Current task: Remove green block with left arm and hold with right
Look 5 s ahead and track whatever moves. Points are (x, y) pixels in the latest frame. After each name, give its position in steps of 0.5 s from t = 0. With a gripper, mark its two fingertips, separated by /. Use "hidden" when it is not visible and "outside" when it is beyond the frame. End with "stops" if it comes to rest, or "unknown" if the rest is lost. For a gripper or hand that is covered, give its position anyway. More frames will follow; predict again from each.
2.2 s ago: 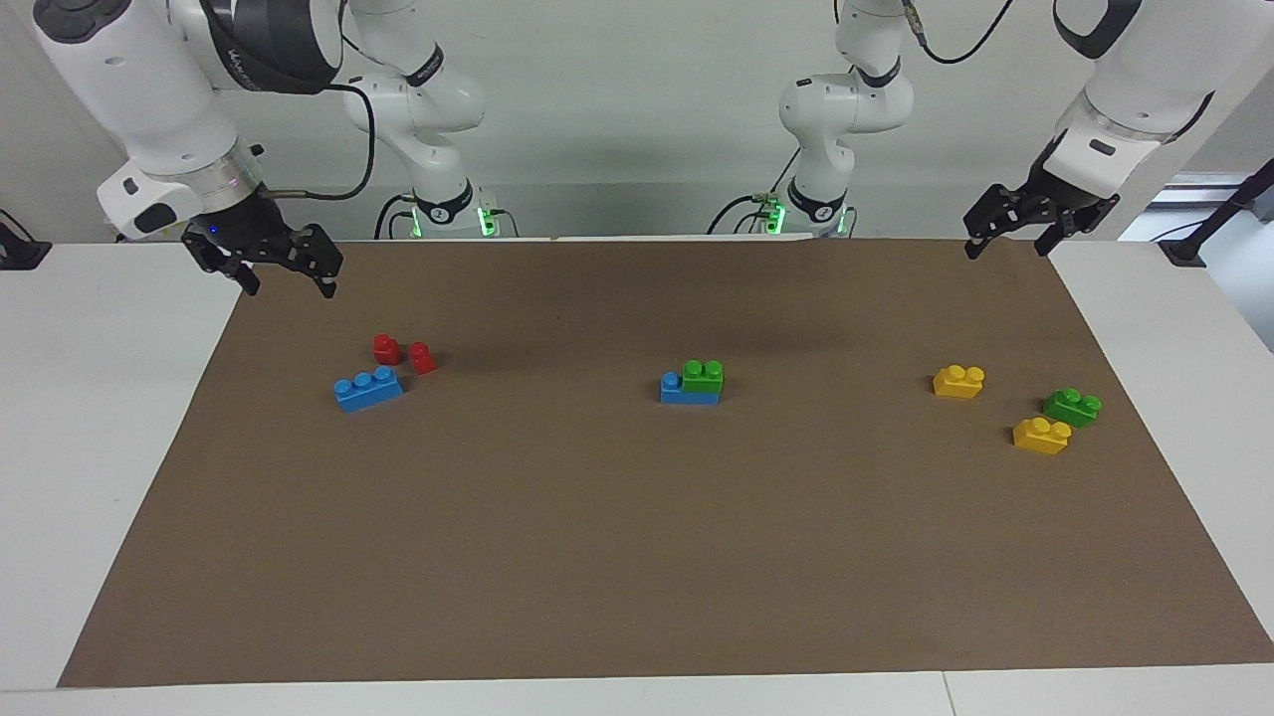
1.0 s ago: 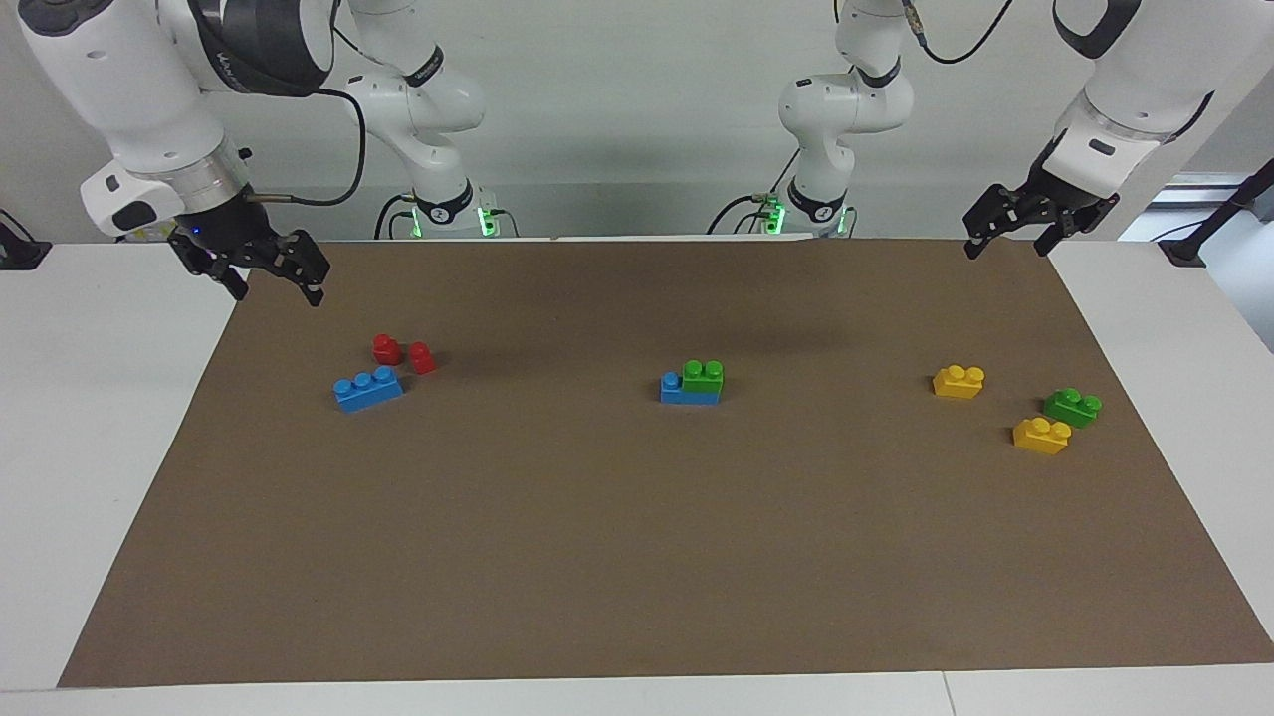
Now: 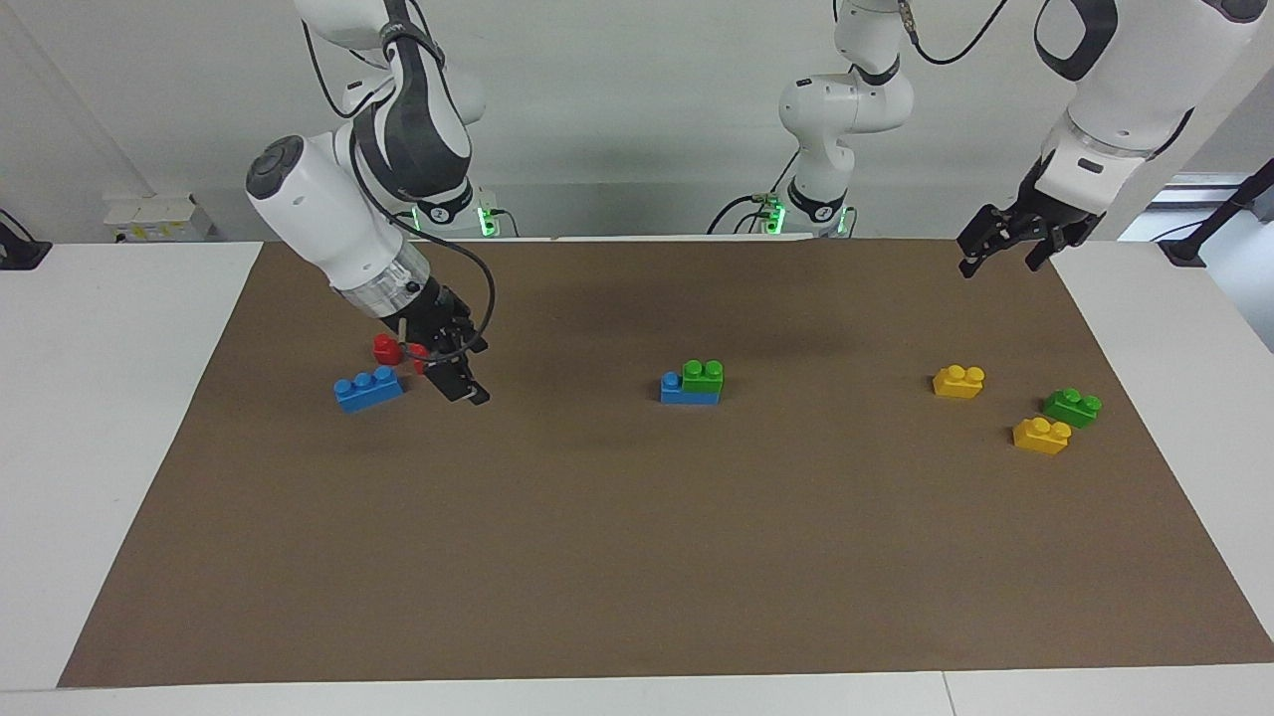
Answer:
robot's left gripper: (971, 271)/(1032, 264) (927, 286)/(980, 268) (880, 298)/(921, 269) (813, 331)/(831, 291) (783, 350)/(781, 306) (740, 370)/(735, 327) (724, 377)/(717, 334) (722, 381)/(712, 339) (720, 388)/(708, 346) (709, 399)/(697, 357) (701, 401)/(692, 366)
robot's right gripper: (483, 352)/(483, 399) (550, 357)/(552, 404) (604, 372)/(606, 420) (650, 382)/(652, 427) (675, 366)/(678, 410) (671, 371)/(673, 414) (670, 377)/(672, 415) (669, 395)/(669, 411) stops

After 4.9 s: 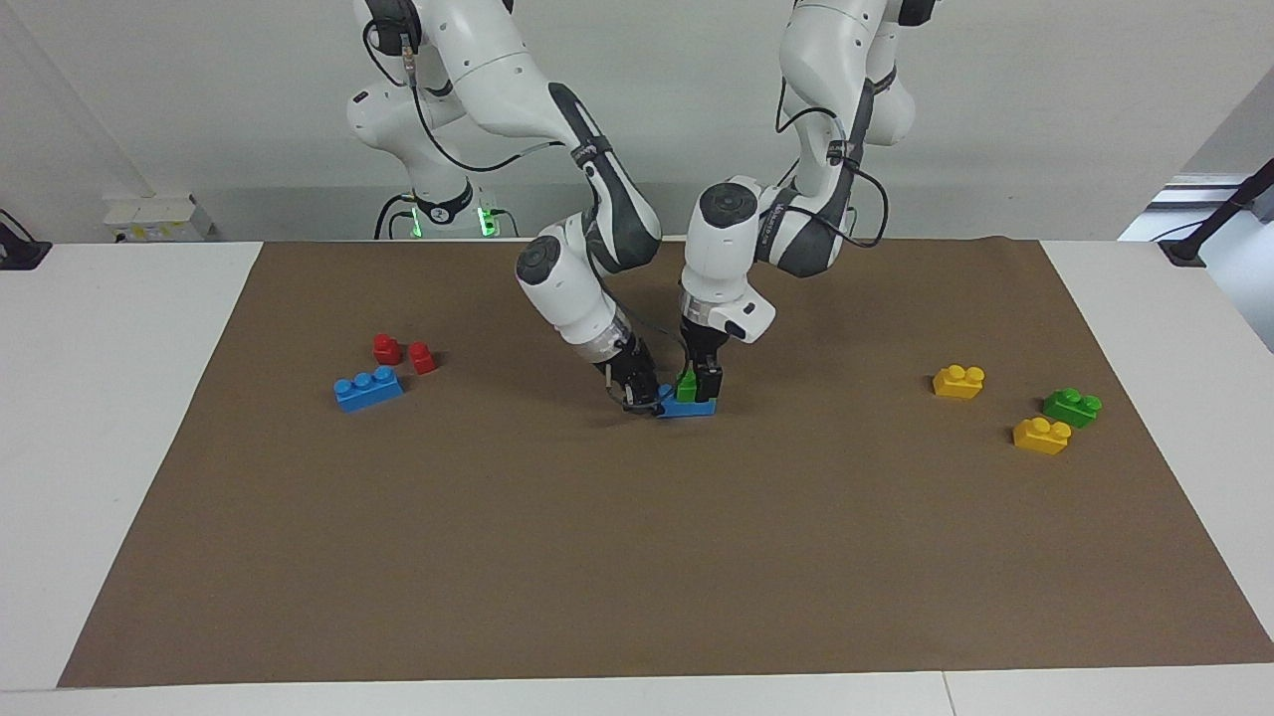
green toy brick: (695, 386) (697, 382) (717, 369) (795, 369) (910, 389) (966, 420) (993, 461) (991, 471) stops
long blue toy brick: (687, 402) (687, 402) (684, 405) (584, 411) (428, 417) (411, 424) (422, 434) stops
robot's left gripper: (702, 402)/(692, 364) (699, 394)/(696, 378) (727, 372)/(723, 357) (822, 385)/(821, 368) (918, 396)/(919, 379) (978, 432)/(979, 416) (1000, 469)/(1000, 452) (996, 480)/(999, 464) (995, 490)/(1003, 448) (1002, 473)/(1015, 432) (990, 383)/(1030, 357)
robot's right gripper: (663, 400)/(663, 415) (663, 400)/(663, 416) (660, 405)/(659, 421) (581, 419)/(581, 437) (391, 419)/(389, 436) (391, 434)/(390, 450) (403, 430)/(402, 461) (366, 371)/(372, 413) (306, 291)/(350, 312) (253, 260)/(322, 261) (251, 258)/(322, 259)

